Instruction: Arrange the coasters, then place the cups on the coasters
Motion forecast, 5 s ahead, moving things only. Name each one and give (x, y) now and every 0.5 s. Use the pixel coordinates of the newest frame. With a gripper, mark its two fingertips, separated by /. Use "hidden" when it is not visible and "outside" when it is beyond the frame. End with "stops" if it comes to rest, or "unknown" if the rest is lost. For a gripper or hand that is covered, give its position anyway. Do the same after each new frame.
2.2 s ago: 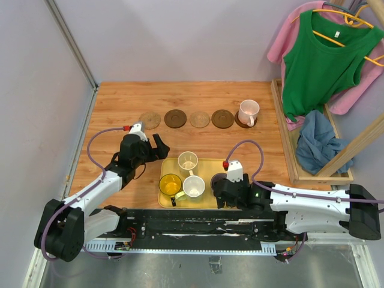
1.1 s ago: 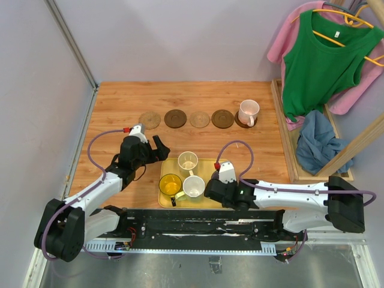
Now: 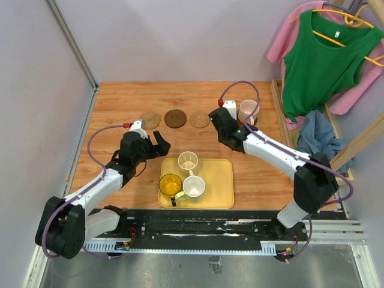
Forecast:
cream mug: (188, 164) (188, 164) (188, 164) (188, 164) (188, 164) (188, 164) (188, 164) (188, 164) (188, 164) (195, 164) (201, 165)
robot's left gripper: (153, 147)/(170, 144) (153, 146)/(170, 143) (155, 144)/(172, 141) (155, 144)/(172, 141) (155, 144)/(172, 141) (155, 144)/(172, 141) (154, 140)/(171, 138) (162, 152)/(168, 151) (173, 161)/(173, 161) (185, 167)/(185, 167) (191, 169)/(192, 169)
robot's right gripper: (225, 134)/(228, 134) (225, 123)/(227, 123) (223, 120)/(226, 120) (224, 125)/(227, 124) (222, 124)/(228, 124) (219, 127)/(230, 127) (218, 127)/(233, 126) (209, 147)/(222, 145) (210, 159)/(222, 156) (212, 163)/(224, 160) (210, 164)/(222, 160)

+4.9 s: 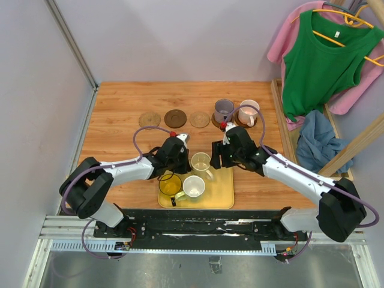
robot's left gripper: (191, 169)/(191, 169) (194, 167)/(196, 167) (183, 157)/(196, 159) (172, 156)/(186, 156) (168, 157)/(183, 157) (159, 150)/(176, 150) (145, 145)/(162, 142) (149, 147)/(165, 145) (151, 149)/(168, 147) stops
robot's right gripper: (210, 164)/(222, 160) (207, 177)/(218, 172) (209, 180)/(221, 174) (211, 180)/(220, 175) (213, 178)/(215, 177) (204, 151)/(206, 150) (195, 131)/(198, 130) (203, 121)/(206, 121) (200, 123)/(202, 123) (201, 125)/(203, 125) (201, 127)/(203, 127)

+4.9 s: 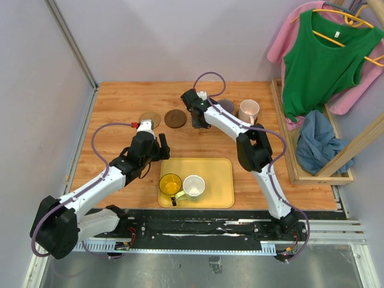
yellow mug with black handle: (170, 187) (170, 187) (170, 187) (170, 187) (170, 187) (170, 187) (170, 187) (172, 187) (175, 177) (176, 169) (173, 169)
robot's left gripper: (152, 150)/(169, 148) (153, 150)/(169, 148) (154, 150)/(170, 148) (152, 148)/(171, 146) (155, 157)/(173, 156) (155, 171)/(173, 169) (158, 180)/(174, 179) (160, 183)/(166, 182) (163, 174)/(164, 174) (163, 154)/(179, 156) (162, 157)/(183, 158)
robot's right gripper: (201, 127)/(203, 127) (197, 127)/(205, 127) (198, 131)/(209, 130) (191, 127)/(211, 124) (207, 131)/(229, 128) (217, 138)/(239, 135) (219, 144)/(240, 141) (218, 146)/(240, 142) stops

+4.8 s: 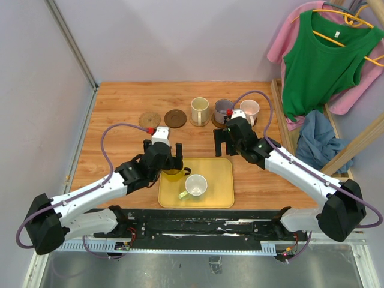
pale green mug with white inside: (196, 187) (196, 187) (196, 187) (196, 187) (196, 187) (197, 186) (198, 185) (199, 182) (201, 173) (189, 134) (175, 107)
robot's left gripper: (161, 153)/(182, 156) (161, 164)/(181, 164) (161, 169)/(180, 170) (170, 192)/(189, 200) (171, 190)/(187, 198) (180, 189)/(191, 195) (186, 194)/(194, 200) (190, 196)/(193, 198) (193, 189)/(196, 191) (189, 149)/(192, 150) (170, 122)/(173, 122)
robot's right gripper: (217, 148)/(238, 144) (216, 149)/(237, 145) (215, 150)/(236, 146) (219, 151)/(240, 148) (224, 155)/(245, 152) (225, 157)/(246, 156) (227, 158)/(248, 157) (227, 159)/(247, 158) (230, 161)/(250, 160) (233, 162)/(253, 161) (232, 157)/(253, 154)

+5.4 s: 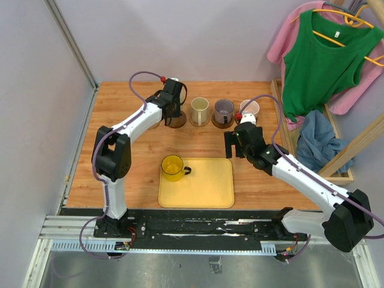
pale green mug with white inside: (175, 100) (176, 107) (174, 110) stops
robot's left gripper: (173, 114)/(176, 114) (174, 120)/(177, 120) (172, 122)/(175, 121) (172, 122)/(175, 122) (172, 123)/(176, 122) (170, 123)/(178, 122) (167, 126)/(176, 125) (166, 126)/(175, 125) (164, 125)/(177, 124) (154, 134)/(166, 132) (153, 147)/(160, 146)
robot's right gripper: (229, 148)/(250, 145) (228, 149)/(249, 145) (226, 150)/(247, 146) (225, 150)/(246, 147) (224, 152)/(244, 148) (224, 152)/(244, 148) (223, 152)/(243, 149) (222, 152)/(242, 149) (222, 153)/(237, 150) (212, 157)/(214, 156) (196, 161)/(197, 161)

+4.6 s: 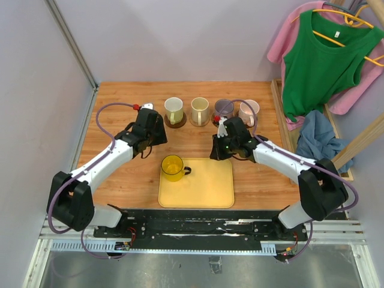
robot's left gripper: (153, 139)/(165, 137) (151, 147)/(159, 146) (148, 149)/(157, 147) (147, 152)/(160, 149) (146, 153)/(163, 150) (140, 154)/(158, 152) (144, 153)/(161, 151) (153, 161)/(169, 161) (162, 166)/(177, 170) (150, 164)/(168, 165) (153, 163)/(171, 164)
robot's right gripper: (210, 157)/(211, 157) (195, 163)/(195, 163) (190, 170)/(190, 170) (187, 173)/(188, 173) (177, 184)/(177, 184) (166, 189)/(166, 189) (172, 178)/(172, 178) (190, 189)/(191, 188) (180, 188)/(181, 188) (168, 188)/(168, 188) (173, 181)/(175, 179)

